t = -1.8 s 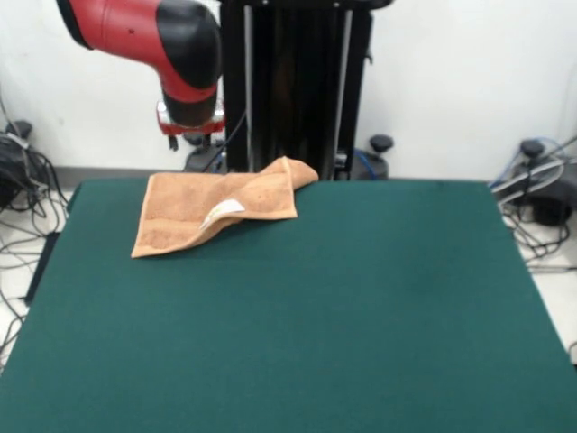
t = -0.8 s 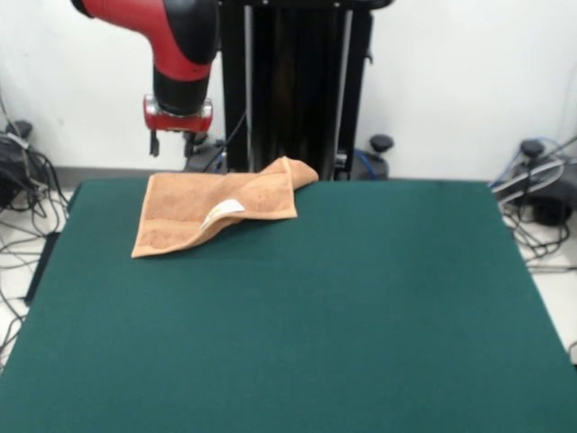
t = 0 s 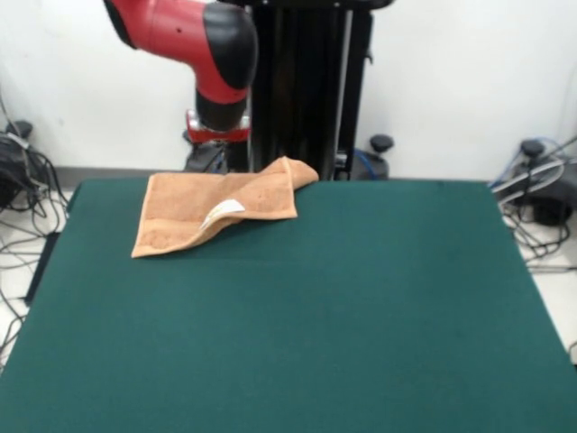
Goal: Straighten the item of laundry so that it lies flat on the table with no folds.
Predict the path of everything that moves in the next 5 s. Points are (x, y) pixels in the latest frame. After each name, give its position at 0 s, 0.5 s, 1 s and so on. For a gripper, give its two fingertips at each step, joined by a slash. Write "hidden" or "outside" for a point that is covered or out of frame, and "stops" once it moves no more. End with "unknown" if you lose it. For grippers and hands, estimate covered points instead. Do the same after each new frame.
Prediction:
gripper: (224, 159)/(202, 161) (241, 158)/(220, 160) (239, 178)/(218, 180) (239, 178)/(218, 179) (239, 178)/(218, 179) (239, 178)/(218, 179) (240, 178)/(219, 178) (239, 180)/(217, 180) (227, 181)/(202, 180) (225, 185)/(200, 184) (237, 195)/(212, 194)

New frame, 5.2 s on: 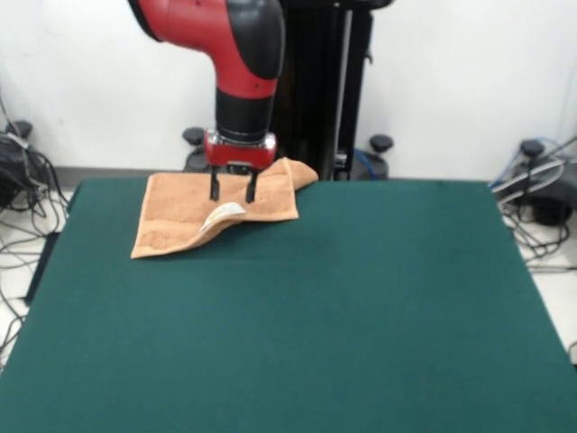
gripper: (248, 201)/(223, 201) (271, 212)/(246, 212) (282, 215)/(257, 214) (287, 200)/(265, 196) (283, 203)/(263, 198) (281, 203)/(260, 199) (281, 203)/(260, 199) (281, 203)/(259, 199) (282, 201)/(260, 198) (287, 186)/(266, 181) (303, 181)/(282, 174)

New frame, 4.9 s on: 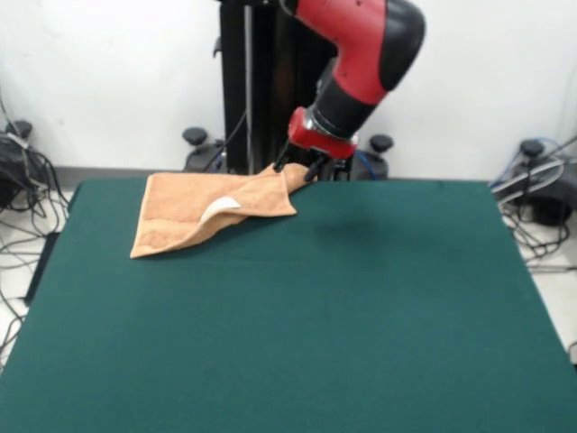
gripper: (305, 179)/(283, 173) (289, 192)/(269, 185) (279, 204)/(261, 195) (277, 208)/(258, 197) (294, 202)/(273, 190) (306, 201)/(285, 190) (305, 186)/(285, 178) (300, 205)/(282, 197) (298, 205)/(282, 197) (283, 207)/(267, 199) (264, 211)/(250, 202)

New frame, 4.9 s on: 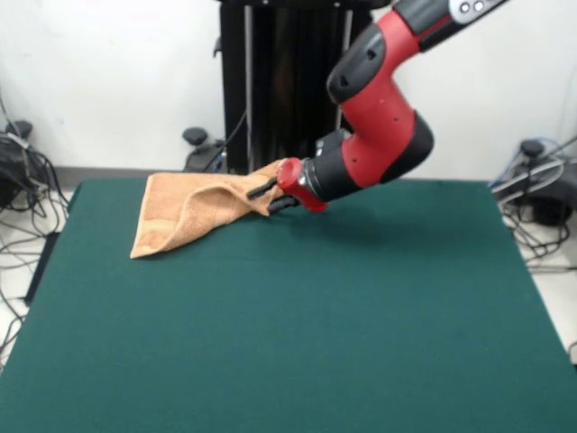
gripper: (267, 210)/(252, 201) (260, 213)/(246, 204) (246, 220)/(229, 211) (243, 209)/(225, 199) (247, 211)/(228, 202) (245, 207)/(226, 199) (254, 210)/(240, 203) (245, 205)/(245, 205) (241, 204)/(241, 204) (241, 208)/(241, 208) (245, 215)/(245, 215)

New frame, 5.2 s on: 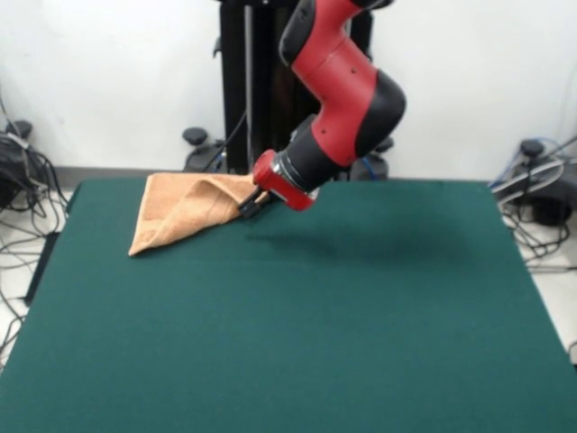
gripper: (245, 215)/(245, 215) (240, 207)/(240, 207) (226, 182)/(226, 182) (228, 173)/(213, 158) (225, 179)/(210, 163) (236, 204)/(220, 189) (254, 233)/(237, 218) (260, 234)/(244, 219) (276, 212)/(260, 199) (273, 210)/(257, 198) (268, 206)/(252, 194)

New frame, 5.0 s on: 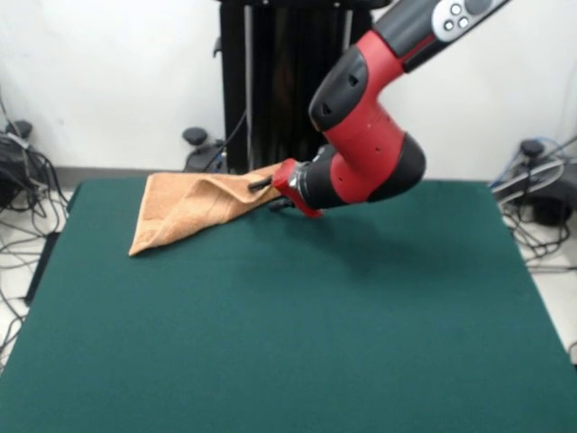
orange towel: (206, 198) (204, 198) (199, 196) (193, 195) (191, 196) (190, 196) (185, 205) (171, 219) (158, 244) (160, 272) (163, 280)
gripper: (268, 205)/(252, 193) (254, 197)/(240, 186) (247, 195)/(232, 184) (234, 197)/(223, 184) (227, 195)/(226, 195) (227, 196)/(227, 195) (224, 207)/(223, 206) (183, 228)/(182, 227) (188, 253)/(187, 252) (201, 292)/(200, 291) (208, 311)/(206, 310)

